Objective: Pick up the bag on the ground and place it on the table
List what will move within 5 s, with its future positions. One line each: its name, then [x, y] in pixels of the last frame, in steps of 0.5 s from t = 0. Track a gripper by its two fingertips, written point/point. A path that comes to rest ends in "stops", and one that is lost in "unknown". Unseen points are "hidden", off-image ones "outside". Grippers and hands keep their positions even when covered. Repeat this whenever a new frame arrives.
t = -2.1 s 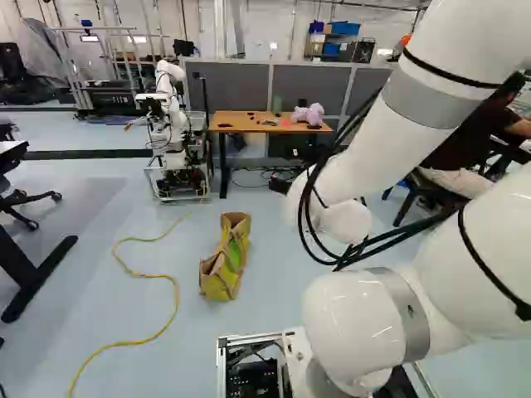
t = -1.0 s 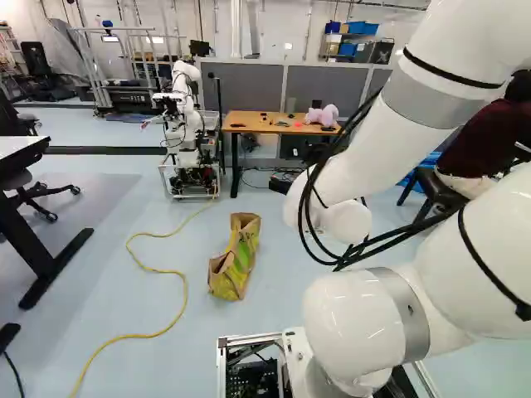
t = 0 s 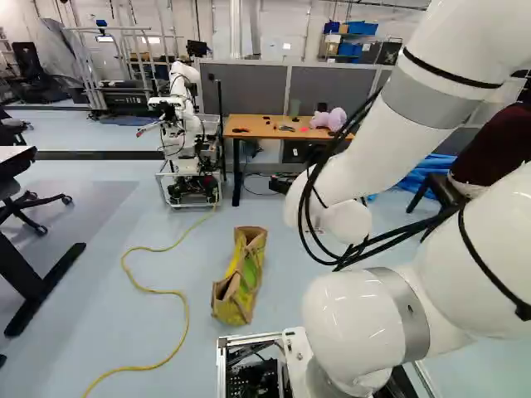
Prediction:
yellow and tan tote bag: [241, 277] [244, 285] stops
robot's right gripper: [275, 179]/[311, 177] [275, 179]/[311, 177] [271, 176]/[306, 175] [264, 179]/[298, 177] [261, 189]/[293, 188] [256, 200]/[287, 202] [249, 213]/[281, 217] [242, 219]/[273, 225] [242, 224]/[272, 230] [242, 230]/[271, 236] [242, 236]/[271, 242]

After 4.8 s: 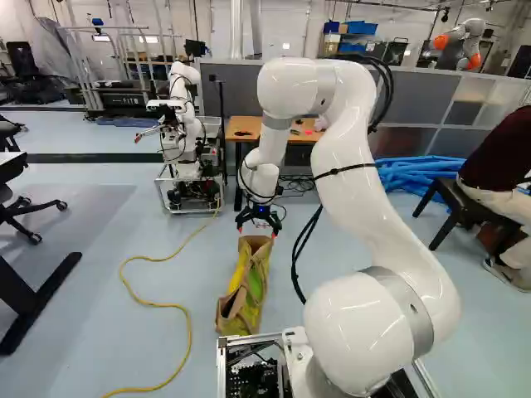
robot's right gripper: [242, 234]/[271, 239] [242, 240]/[270, 245] [243, 244]/[270, 251] [243, 250]/[269, 256] [243, 255]/[269, 261] [243, 259]/[269, 266] [243, 264]/[268, 270] [243, 268]/[268, 275] [244, 270]/[268, 276] [243, 273]/[267, 278] [250, 277]/[260, 279]

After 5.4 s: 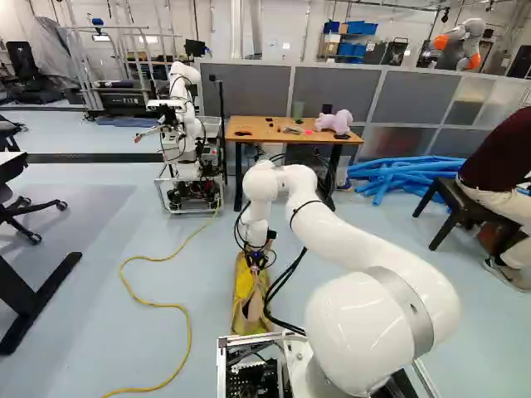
yellow and tan tote bag: [252, 289] [253, 286] [254, 284] [254, 281] [253, 276] [253, 269] [252, 260] [251, 249] [249, 240] [250, 235] [252, 231]
robot's right gripper: [254, 276]/[256, 276] [254, 272]/[256, 272] [254, 267]/[257, 268] [254, 263]/[257, 263] [254, 258]/[257, 258] [254, 250]/[257, 251] [254, 241]/[256, 242] [253, 231]/[255, 232] [252, 223]/[254, 223] [251, 219]/[253, 220] [254, 215]/[256, 216]

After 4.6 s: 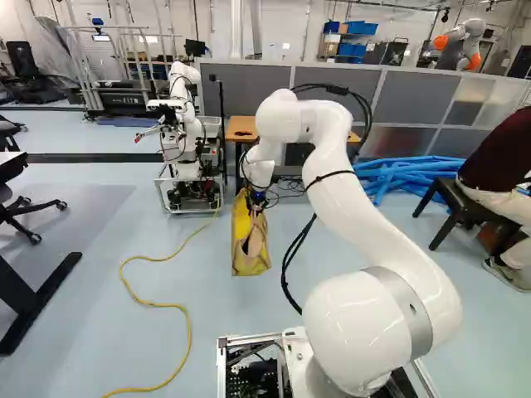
yellow and tan tote bag: [250, 234] [252, 230] [255, 227] [257, 225] [259, 222] [261, 219] [261, 215] [262, 209] [263, 204] [263, 197] [264, 189]
robot's right gripper: [251, 218]/[254, 219] [254, 214]/[256, 215] [257, 211]/[260, 212] [259, 209]/[262, 209] [260, 206]/[263, 207] [261, 203]/[264, 203] [262, 199]/[265, 199] [263, 193]/[265, 194] [263, 187]/[266, 188] [264, 181]/[267, 181] [264, 173]/[267, 173]

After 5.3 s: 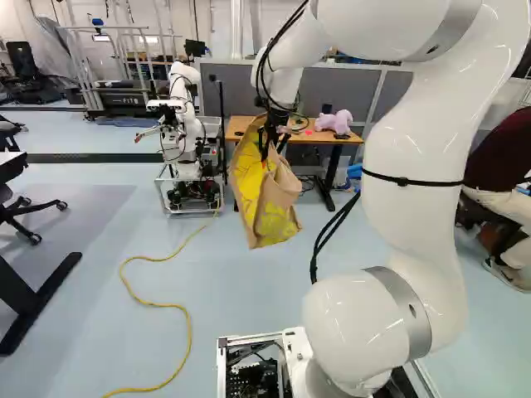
yellow and tan tote bag: [264, 184] [264, 175] [265, 166] [266, 157] [268, 150] [270, 145] stops
robot's right gripper: [264, 168]/[267, 168] [264, 159]/[267, 160] [264, 150]/[267, 151] [265, 142]/[268, 142] [266, 134]/[269, 135] [268, 128]/[271, 129] stops

